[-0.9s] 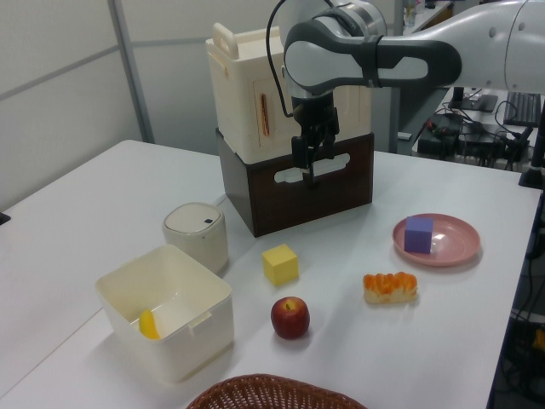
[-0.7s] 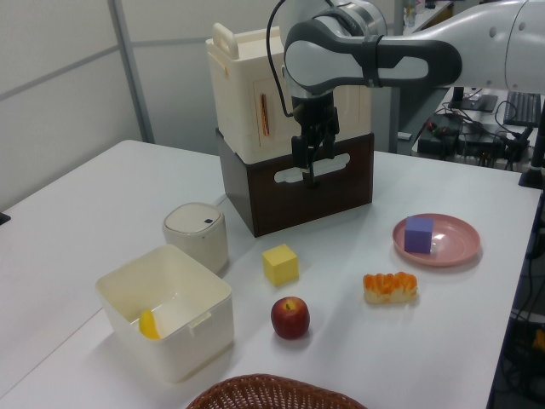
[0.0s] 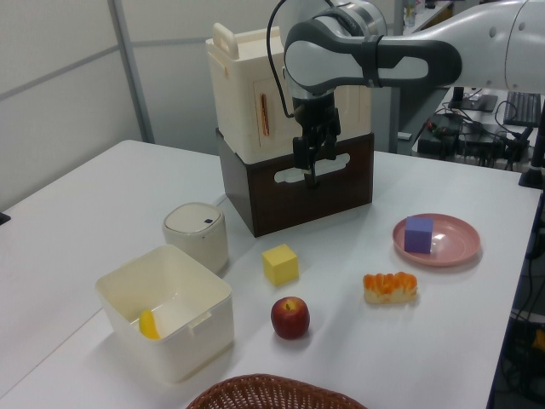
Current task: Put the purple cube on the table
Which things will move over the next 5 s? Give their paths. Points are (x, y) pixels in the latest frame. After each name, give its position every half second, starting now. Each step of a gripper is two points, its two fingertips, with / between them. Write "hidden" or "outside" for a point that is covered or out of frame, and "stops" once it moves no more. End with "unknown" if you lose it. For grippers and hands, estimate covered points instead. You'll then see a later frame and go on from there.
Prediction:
purple cube: (418, 234) (418, 234) (418, 234) (418, 234) (418, 234) (418, 234) (418, 234) (413, 229) (381, 223) (338, 265) (331, 279)
gripper: (331, 160)/(312, 182) (352, 159)/(333, 179) (386, 163)/(374, 181) (417, 176)/(412, 192) (426, 198)/(423, 215) (423, 209)/(418, 227) (422, 217)/(417, 233) (415, 219)/(412, 229) (383, 207)/(379, 219) (342, 214)/(325, 235) (332, 180)/(313, 201)

